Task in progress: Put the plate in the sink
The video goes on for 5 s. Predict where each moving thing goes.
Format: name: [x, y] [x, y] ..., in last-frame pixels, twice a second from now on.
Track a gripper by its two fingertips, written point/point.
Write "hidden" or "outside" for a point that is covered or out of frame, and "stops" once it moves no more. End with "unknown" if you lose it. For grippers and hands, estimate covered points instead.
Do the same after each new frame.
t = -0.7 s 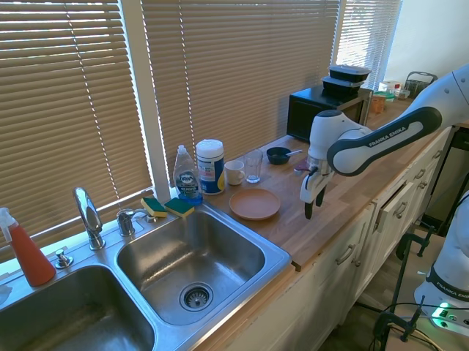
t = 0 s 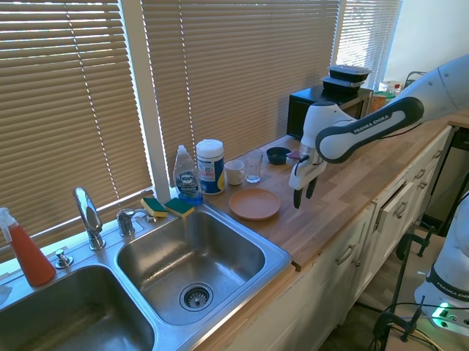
orange plate: [254, 204] [254, 204] [254, 204] [254, 204] [252, 205] [248, 209] [229, 228] [210, 246] [199, 270] [194, 295] [192, 301]
gripper: [308, 199]/[297, 209] [285, 193]/[272, 198] [272, 197]/[259, 201] [270, 199]/[259, 201] [268, 201]/[262, 202] [267, 201]/[266, 201] [263, 193]/[263, 193] [237, 210]/[237, 210] [209, 253]/[209, 253] [207, 271]/[207, 271] [205, 270]/[202, 274]

